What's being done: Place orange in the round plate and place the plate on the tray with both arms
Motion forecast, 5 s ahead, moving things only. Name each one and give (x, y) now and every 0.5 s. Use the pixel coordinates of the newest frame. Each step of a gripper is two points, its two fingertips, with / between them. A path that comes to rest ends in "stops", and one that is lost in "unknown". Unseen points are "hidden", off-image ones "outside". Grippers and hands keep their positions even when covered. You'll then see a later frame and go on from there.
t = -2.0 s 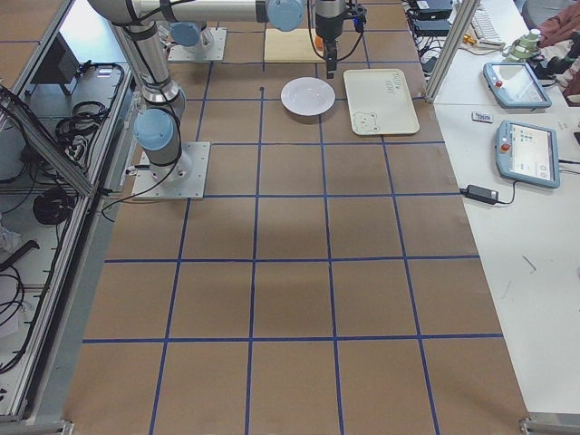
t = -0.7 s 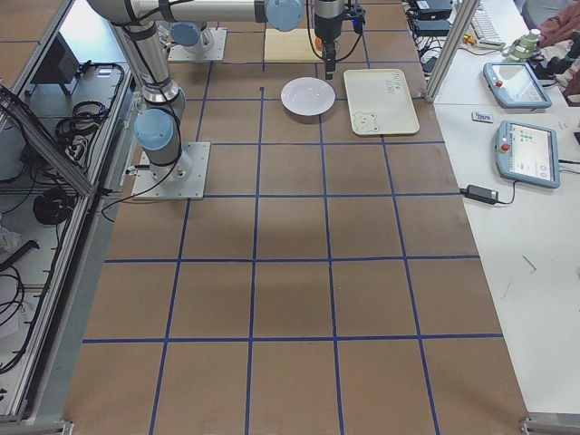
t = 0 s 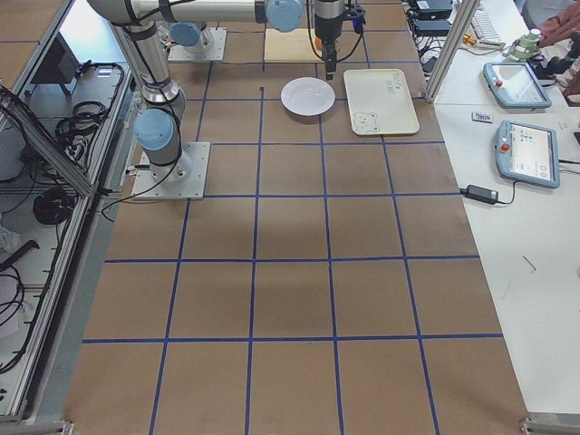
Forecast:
orange: (321, 43) (321, 43) (321, 43) hidden hidden hidden hidden hidden (310, 82) (308, 91) (307, 101)
robot's left gripper: outside outside (306, 1)/(306, 13) (315, 21)/(313, 34) (320, 28)/(317, 41) (323, 33)/(320, 45) (324, 35)/(323, 44) (319, 54)/(319, 61) (306, 83)/(308, 90) (308, 81)/(311, 90) (319, 38)/(324, 47)

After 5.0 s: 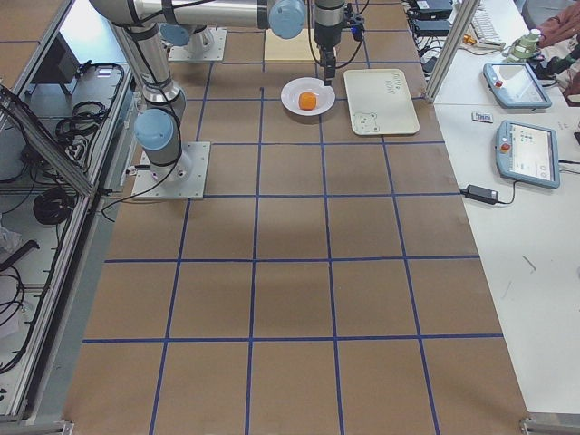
white round plate: (307, 96) (307, 96) (307, 96) (307, 96) (307, 96) (307, 96) (307, 96) (307, 96) (309, 93) (311, 89) (314, 85)
robot's left gripper: (319, 38)/(324, 47) outside/(316, 5) outside/(310, 0) outside outside stops
robot's right gripper: (324, 67)/(327, 85) (324, 66)/(327, 84) (315, 68)/(318, 87) (318, 65)/(321, 85) (323, 71)/(326, 92) (338, 90)/(339, 111) (326, 98)/(327, 119) (323, 103)/(323, 121) (317, 105)/(316, 117) (314, 103)/(314, 106) (315, 90)/(315, 92)

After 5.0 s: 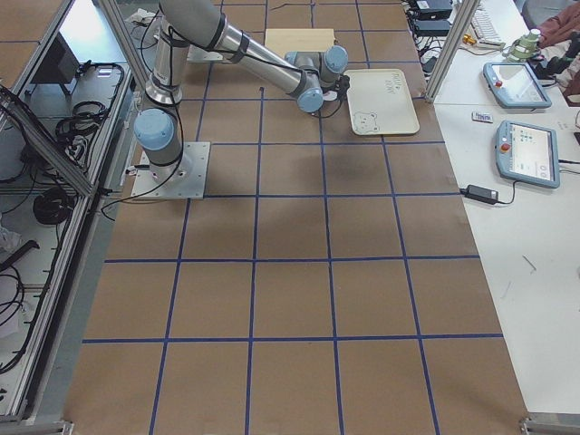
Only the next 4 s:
white round plate: (314, 85) (338, 84) (363, 82) (375, 87) (379, 92) stops
robot's right gripper: (315, 90)/(315, 92) (336, 84)/(335, 85) (374, 86)/(374, 88) (386, 93)/(386, 95) (383, 98)/(383, 100) (386, 97)/(385, 109) (396, 96)/(395, 118) (369, 74)/(368, 95) (344, 61)/(345, 79)

